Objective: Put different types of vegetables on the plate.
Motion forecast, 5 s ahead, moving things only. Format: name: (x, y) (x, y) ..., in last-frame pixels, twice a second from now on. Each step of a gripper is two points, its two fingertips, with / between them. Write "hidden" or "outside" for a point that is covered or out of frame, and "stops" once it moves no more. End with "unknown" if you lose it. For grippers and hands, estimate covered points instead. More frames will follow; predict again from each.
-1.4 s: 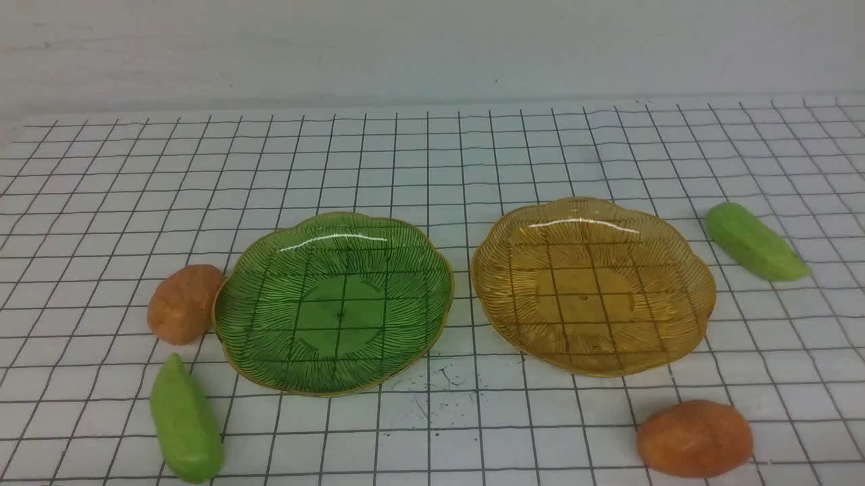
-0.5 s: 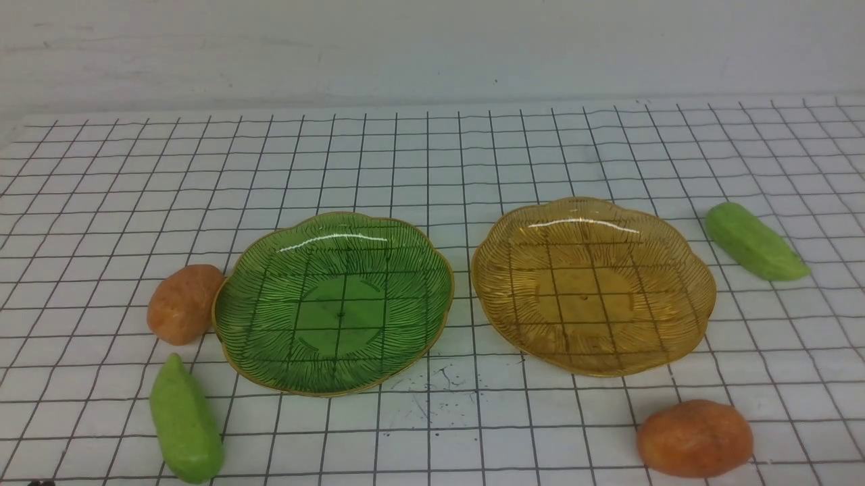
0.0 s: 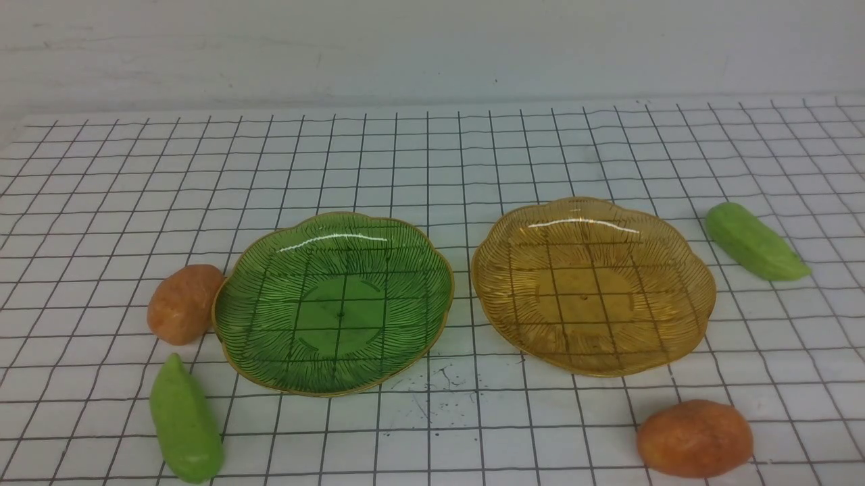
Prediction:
green gourd: (185, 421) (185, 421) (185, 421) (185, 421) (185, 421) (179, 423) (189, 350) (243, 256) (376, 294) (369, 302) (380, 304)
robot's left gripper: outside outside (103, 430)/(103, 430) (149, 419)/(150, 419) (134, 412)/(186, 405) (139, 425)/(215, 414) (152, 399)/(196, 392) (241, 262)/(275, 255) (258, 281)/(310, 280) (172, 221)/(173, 221) (164, 250)/(213, 256)
robot's right gripper: outside outside outside outside outside outside outside (853, 410)/(853, 410) (848, 397)/(848, 397) (844, 403)/(844, 403) (845, 403)/(845, 403)

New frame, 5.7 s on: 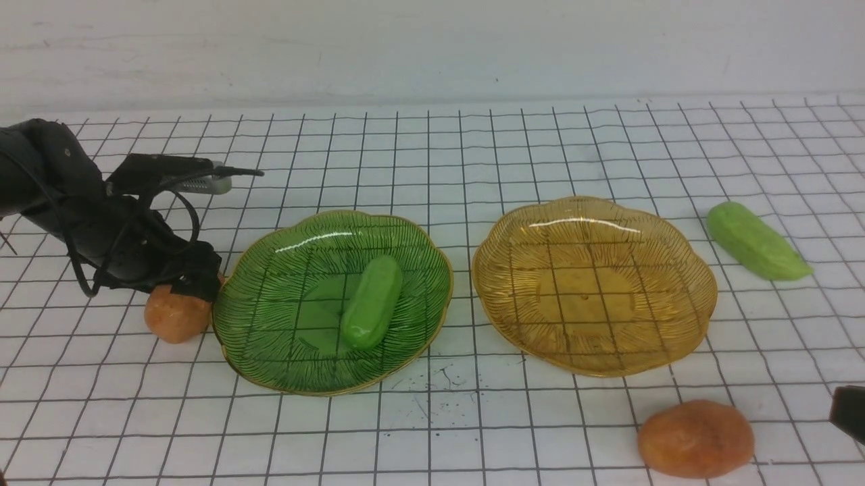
brown potato: (184, 304) (237, 296) (453, 246) (561, 261) (589, 301) (588, 308) stops
brown potato: (695, 439) (695, 439) (695, 439) (695, 439) (695, 439) (695, 439) (695, 439) (695, 439) (695, 439) (691, 448) (688, 473)
robot's left gripper: (166, 287)/(212, 293) (155, 278)/(199, 286) (403, 209)/(445, 217) (568, 234)/(612, 253) (552, 253)/(602, 272) (473, 218)/(473, 218) (465, 234)/(465, 234) (409, 321)/(409, 321) (429, 317)/(429, 317) (416, 313)/(416, 313) (413, 313)/(413, 313)
robot's right gripper: (844, 403)/(844, 403) (844, 404)/(844, 404) outside outside outside outside (762, 360)/(843, 375) (743, 342)/(826, 395) (726, 364)/(798, 429) (680, 405)/(753, 459) (697, 453)/(748, 483)

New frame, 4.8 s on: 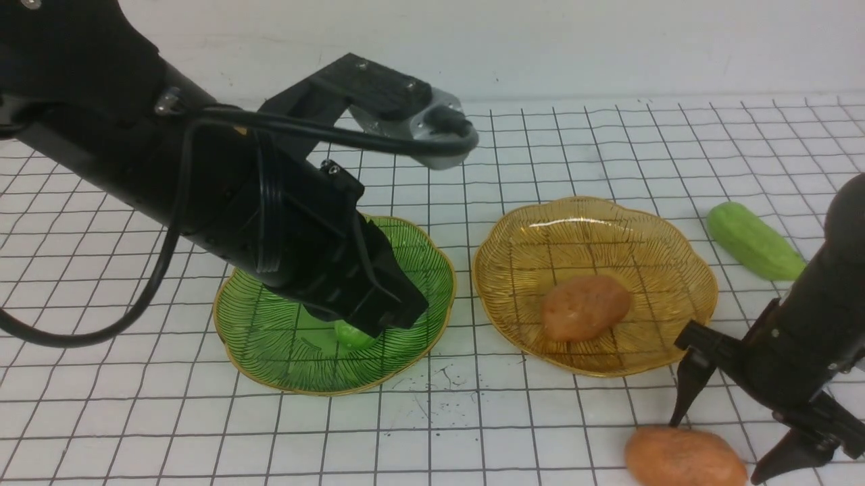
brown potato: (685, 463) (687, 484) (672, 485) (674, 485) (684, 485) (706, 381) (729, 277) (681, 247) (631, 246) (628, 248) (625, 250)
robot's left gripper: (413, 313)/(413, 313) (413, 313)/(413, 313) (408, 320)/(408, 320) (405, 330)/(405, 330) (404, 330)/(404, 330) (400, 332)/(400, 332) (399, 331)/(399, 331) (384, 337)/(384, 337) stops
robot's right gripper: (680, 427)/(753, 476) (715, 462)/(718, 463) (704, 363)/(708, 363) (671, 485)/(723, 431) outside/(718, 454) outside/(706, 485) (682, 263)/(748, 239) (649, 232)/(703, 225) (637, 254)/(699, 246) (749, 200)/(812, 195) (721, 244)/(773, 242)

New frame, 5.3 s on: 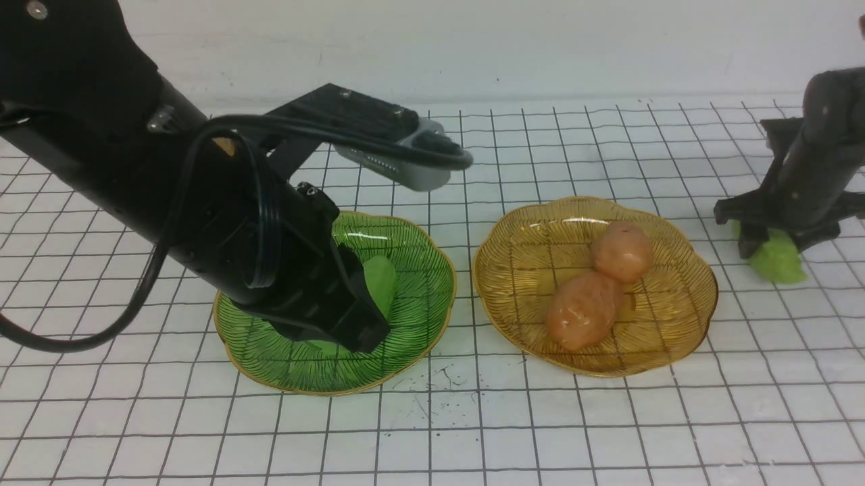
brown potato: (623, 251) (623, 251) (623, 251) (623, 251) (632, 255) (654, 266) stops
green gourd: (766, 246) (651, 141) (440, 219) (323, 312) (288, 340) stops
robot's left gripper: (374, 339)/(374, 339) (308, 325)/(308, 325) (148, 260)/(148, 260) (137, 260)/(137, 260) (116, 248)/(116, 248) (95, 255)/(95, 255) (75, 300)/(75, 300) (8, 287)/(8, 287) outside outside outside
robot's right gripper: (745, 253)/(782, 251) (657, 80)/(695, 87) (385, 252)/(421, 249) (294, 299)/(341, 300) (347, 264)/(393, 259) outside outside outside outside stops

